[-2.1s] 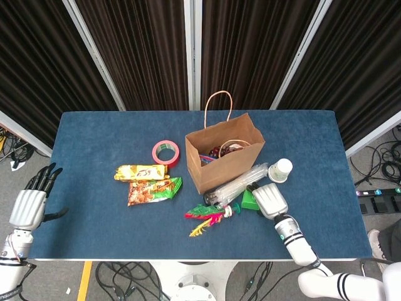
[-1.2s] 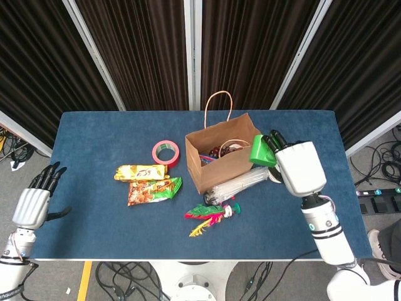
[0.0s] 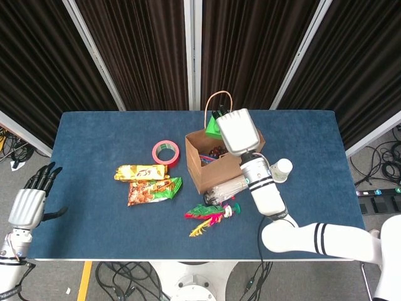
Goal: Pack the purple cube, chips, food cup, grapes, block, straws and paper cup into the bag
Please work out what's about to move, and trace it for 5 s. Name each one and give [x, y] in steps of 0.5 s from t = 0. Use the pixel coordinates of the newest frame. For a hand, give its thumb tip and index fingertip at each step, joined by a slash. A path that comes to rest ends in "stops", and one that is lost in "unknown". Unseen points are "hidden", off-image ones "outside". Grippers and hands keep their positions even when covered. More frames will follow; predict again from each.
green block: [217, 127] [223, 134] [232, 146] [239, 150] stops
bundle of clear straws: [238, 185] [238, 185] [238, 185] [238, 185] [238, 185] [238, 185] [238, 185] [239, 184] [243, 186] [247, 189] [247, 190]
right hand: [223, 139]/[212, 113] [230, 143]/[218, 112] [238, 148]/[224, 109] [242, 137]/[230, 89] [282, 164]/[272, 129] [271, 191]/[259, 165] [256, 196]/[244, 175] [249, 194]/[237, 174] [249, 193]/[238, 173] [250, 192]/[241, 175] [254, 193]/[244, 174]

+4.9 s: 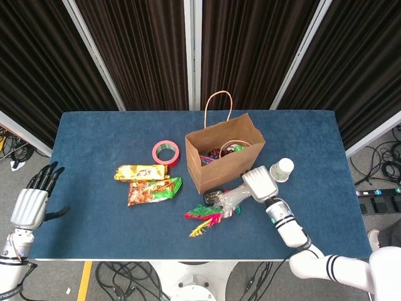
bundle of clear straws: [246, 190] [251, 190] [260, 162] [222, 125] [216, 123] [231, 123] [232, 128] [242, 116] [241, 117] [240, 120] [231, 134]
right hand: [251, 193]/[242, 175] [260, 193]/[251, 171] [272, 169]/[265, 141] [234, 131]/[225, 103] [222, 128]/[212, 105] [237, 129]/[228, 105] [237, 132]/[228, 107] [239, 125]/[231, 100] [248, 119]/[230, 101] [251, 117]/[228, 103] [249, 114]/[211, 103]

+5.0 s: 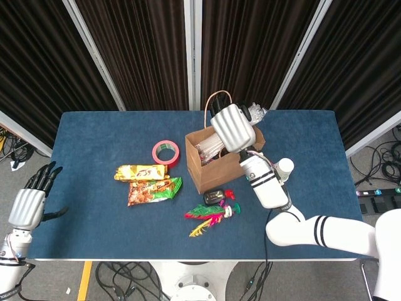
white paper cup: [281, 171] [281, 171] [281, 171] [281, 171] [281, 171] [281, 171] [283, 168] [287, 147] [267, 116] [225, 132] [206, 145]
left hand: [68, 208]/[63, 167] [68, 208]/[63, 167] [69, 208]/[63, 167] [73, 209]/[68, 168] [73, 210]/[70, 170] [73, 210]/[70, 170] [73, 210]/[70, 170] [75, 210]/[71, 170] [76, 209]/[72, 169] [71, 208]/[66, 168] [71, 208]/[66, 168]
right hand: [249, 114]/[211, 103] [233, 119]/[218, 83] [281, 135]/[286, 98] [306, 167]/[310, 134] [295, 175]/[296, 145] [284, 177]/[284, 150] [283, 177]/[284, 151] [288, 158]/[290, 131] [270, 130]/[271, 99] [225, 147]/[222, 113] [219, 150]/[208, 108]

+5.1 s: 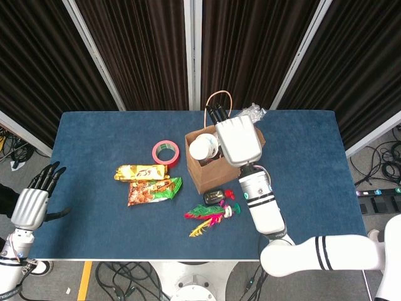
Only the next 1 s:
right hand: [219, 149]/[207, 106] [277, 139]/[288, 101] [320, 181]/[325, 148]

